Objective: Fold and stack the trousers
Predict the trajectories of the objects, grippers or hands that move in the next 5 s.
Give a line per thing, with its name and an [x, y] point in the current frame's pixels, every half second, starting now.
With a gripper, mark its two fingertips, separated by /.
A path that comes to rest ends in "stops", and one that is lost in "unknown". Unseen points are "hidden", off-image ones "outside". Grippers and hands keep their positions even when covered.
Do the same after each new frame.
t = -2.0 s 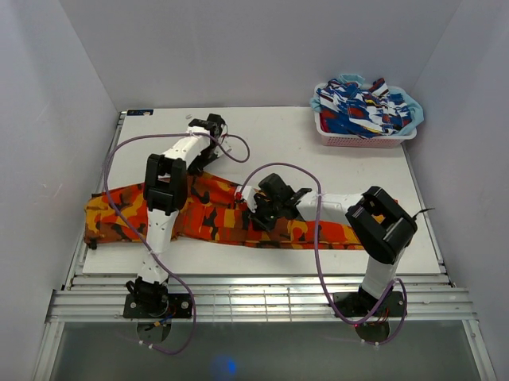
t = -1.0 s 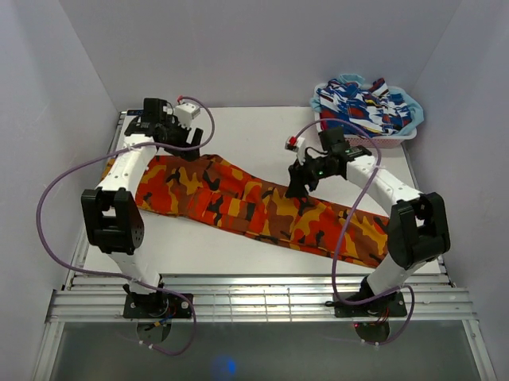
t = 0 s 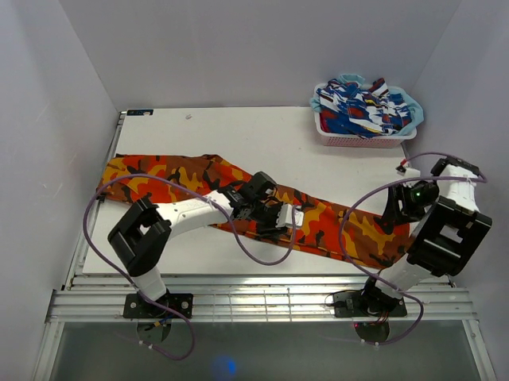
robot's left gripper: [283, 227]/[281, 238] [285, 236]/[283, 245] [285, 239]/[284, 240] [284, 240]/[284, 240] [285, 237]/[285, 237] [281, 243]/[280, 247] [296, 229]/[294, 238] [300, 231]/[298, 239] [310, 240]/[308, 248] [315, 237]/[313, 245] [314, 241]/[314, 243]
robot's right gripper: [380, 222]/[393, 223] [386, 239]/[399, 243] [387, 243]/[394, 246] [387, 243]/[394, 246] [387, 243]/[394, 246] [385, 233]/[396, 238] [389, 226]/[400, 230] [387, 234]/[398, 238] stops

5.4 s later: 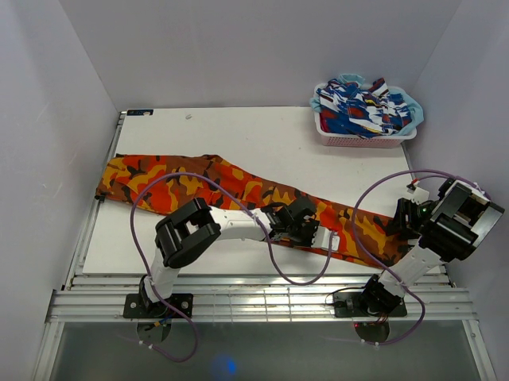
orange camouflage trousers: [243, 205] [243, 205] [243, 205] [243, 205] [243, 205] [259, 203] [270, 202] [272, 202] [272, 202] [272, 204] [265, 205]
robot's left gripper: [314, 242]/[313, 245] [312, 245]/[312, 245] [309, 249]/[309, 249] [310, 230]/[311, 249] [202, 182]/[216, 186] [174, 215]/[186, 218] [168, 179]/[183, 182] [135, 183]/[152, 179] [125, 202]/[140, 193] [121, 215]/[137, 205] [132, 200]/[132, 200]
robot's right gripper: [387, 234]/[397, 238] [386, 234]/[397, 238] [386, 234]/[397, 238] [392, 217]/[403, 221] [361, 249]/[372, 248] [388, 244]/[399, 244] [345, 185]/[357, 176] [282, 184]/[290, 172] [219, 208]/[221, 188] [229, 221]/[231, 205] [232, 224]/[234, 207]

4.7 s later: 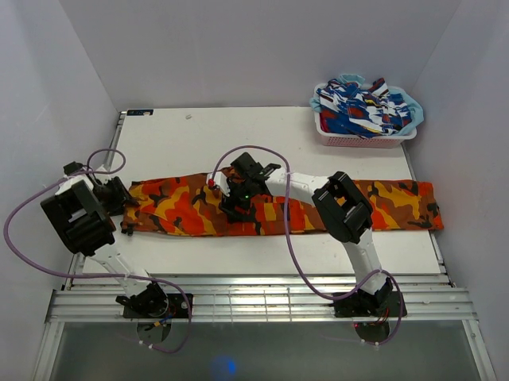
orange camouflage trousers: [273, 205] [259, 205] [259, 206] [259, 206] [259, 206] [259, 206] [264, 206] [267, 201] stops
robot's left gripper: [131, 210]/[139, 204] [119, 191]/[119, 191] [94, 156]/[117, 153] [118, 178]/[133, 174] [118, 157]/[118, 157] [138, 156]/[159, 158] [170, 187]/[176, 187] [157, 183]/[160, 182] [157, 183]/[161, 182] [156, 184]/[161, 183] [154, 178]/[169, 176]
robot's right gripper: [229, 223]/[230, 207] [247, 213]/[253, 198] [285, 211]/[292, 198] [286, 212]/[293, 197] [288, 213]/[294, 198] [322, 195]/[338, 184] [366, 222]/[383, 220] [367, 201]/[385, 199] [403, 225]/[428, 230] [401, 226]/[414, 229] [414, 200]/[414, 200]

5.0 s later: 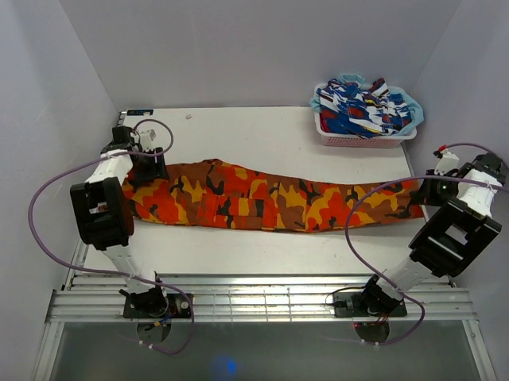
orange camouflage trousers: [267, 200] [277, 198] [257, 197] [242, 197] [239, 197] [238, 197] [238, 197] [238, 197] [239, 197] [242, 197] [245, 197]
robot's left gripper: [154, 180]/[169, 178] [149, 168]/[169, 167] [155, 194]/[174, 191] [158, 199]/[176, 194] [158, 199]/[176, 194] [158, 198]/[176, 194] [198, 166]/[211, 170] [249, 202]/[254, 202] [249, 201]/[254, 200] [245, 198]/[252, 197] [158, 177]/[172, 170]
robot's right gripper: [412, 202]/[412, 202] [438, 188]/[438, 188] [351, 171]/[351, 171] [284, 182]/[284, 182] [264, 190]/[264, 190] [246, 204]/[254, 203] [307, 167]/[316, 164] [340, 211]/[350, 218] [335, 223]/[335, 223] [347, 201]/[358, 210] [335, 204]/[335, 204]

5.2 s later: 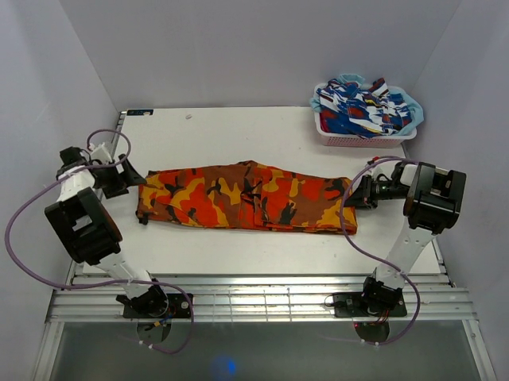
orange camouflage trousers: [247, 198] [257, 198] [264, 198] [267, 195] [269, 193] [274, 192] [278, 192] [277, 195] [258, 199] [251, 200] [247, 200]
robot's left gripper: [130, 190]/[147, 181] [149, 199]/[157, 195] [165, 188]/[167, 187] [164, 165]/[164, 165] [169, 178]/[173, 176] [156, 184]/[170, 179] [184, 195]/[184, 195] [190, 208]/[190, 208] [192, 207]/[192, 207] stops
robot's right gripper: [343, 205]/[343, 205] [360, 205]/[360, 205] [362, 205]/[362, 205] [363, 208]/[363, 208] [365, 206]/[365, 206] [367, 198]/[367, 198] [371, 182]/[371, 182] [334, 168]/[334, 168] [262, 174]/[262, 174] [228, 190]/[228, 190] [212, 201]/[212, 201]

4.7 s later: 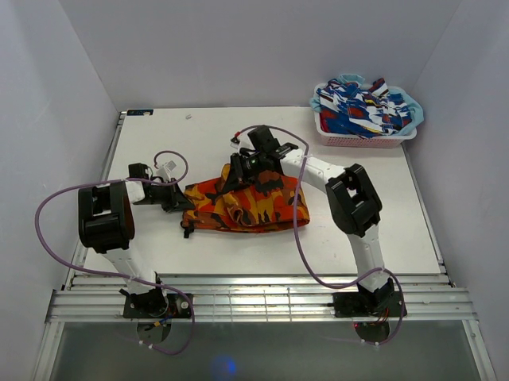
orange camouflage trousers: [249, 200] [246, 200] [243, 200] [242, 199] [241, 198] [242, 198] [242, 198] [242, 198] [242, 198] [241, 198] [235, 198]
robot's left gripper: [195, 207]/[195, 207] [196, 208]/[196, 208] [197, 208]/[197, 208] [198, 209]/[198, 209] [198, 209]/[198, 209] [180, 207]/[190, 201] [166, 175]/[177, 174] [186, 201]/[195, 200] [195, 205]/[195, 205] [195, 197]/[195, 197] [189, 209]/[189, 209]
robot's right gripper: [222, 193]/[222, 193] [209, 202]/[209, 202] [204, 200]/[204, 200] [201, 203]/[201, 203] [198, 199]/[198, 199] [189, 192]/[199, 197] [234, 158]/[242, 154] [292, 195]/[299, 191] [290, 198]/[298, 195] [291, 198]/[301, 195] [289, 196]/[294, 194]

